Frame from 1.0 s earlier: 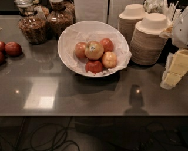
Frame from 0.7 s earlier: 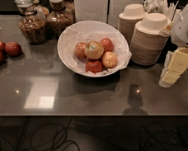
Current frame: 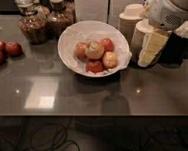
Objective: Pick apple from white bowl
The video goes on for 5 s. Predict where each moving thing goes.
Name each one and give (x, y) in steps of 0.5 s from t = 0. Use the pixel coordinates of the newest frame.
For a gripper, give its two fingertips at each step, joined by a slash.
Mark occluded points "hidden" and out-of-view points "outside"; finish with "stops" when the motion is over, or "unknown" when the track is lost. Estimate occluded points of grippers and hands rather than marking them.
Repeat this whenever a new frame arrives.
robot gripper with yellow fingers: (142, 65)/(141, 16) (138, 64)/(138, 16) (125, 62)/(128, 14) (109, 65)/(108, 20) (101, 67)/(99, 24) (98, 67)/(96, 27) (96, 67)/(95, 29) (96, 68)/(94, 31) (96, 70)/(95, 35) (92, 65)/(91, 40) (91, 62)/(90, 41)

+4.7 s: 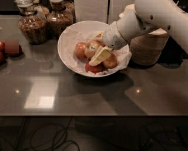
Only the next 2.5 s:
yellow-red apple with sticker: (94, 50) (95, 48) (95, 47) (95, 42) (95, 40) (96, 43)
pale red apple: (82, 50) (82, 53) (82, 55) (82, 57) stops
robot gripper with yellow fingers: (91, 64)/(90, 42) (91, 61)/(90, 40) (92, 58)/(90, 39) (92, 54)/(90, 35) (91, 53)/(88, 31) (93, 57)/(90, 34)

